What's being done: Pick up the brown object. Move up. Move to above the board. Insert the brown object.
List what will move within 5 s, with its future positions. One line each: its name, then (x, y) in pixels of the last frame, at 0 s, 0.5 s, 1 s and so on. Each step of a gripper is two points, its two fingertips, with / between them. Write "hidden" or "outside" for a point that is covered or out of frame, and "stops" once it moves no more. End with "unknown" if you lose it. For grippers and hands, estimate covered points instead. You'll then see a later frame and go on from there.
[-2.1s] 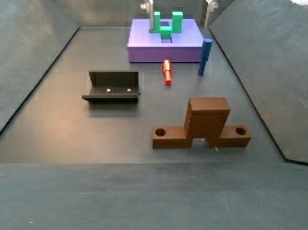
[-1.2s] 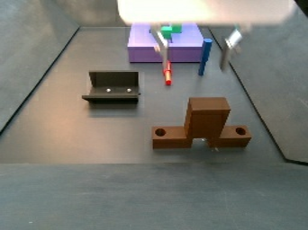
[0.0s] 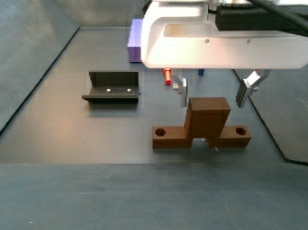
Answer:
brown T-shaped block: (204, 125) (204, 125) (204, 125) (204, 125) (207, 123) (210, 120) (212, 118) (219, 101) (235, 58) hidden hidden
gripper: (183, 102)/(236, 104) (185, 111)/(234, 110) (185, 121)/(231, 118) (185, 122)/(231, 119) (197, 121)/(218, 120) (198, 117)/(219, 116) (200, 117)/(221, 116) (203, 102)/(226, 101) (219, 47)/(248, 46) outside outside

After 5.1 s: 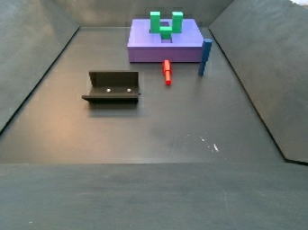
brown T-shaped block: hidden hidden hidden hidden hidden (183, 0) (179, 1) (172, 3) (170, 6) (167, 8) (163, 11)

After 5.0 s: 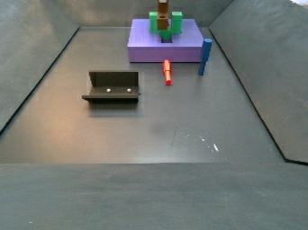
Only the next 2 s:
brown T-shaped block: (163, 11) (168, 12) (166, 15) (166, 19) (166, 22)
gripper: outside outside outside/(164, 4) (162, 7)/(163, 11) (164, 10)/(165, 14)

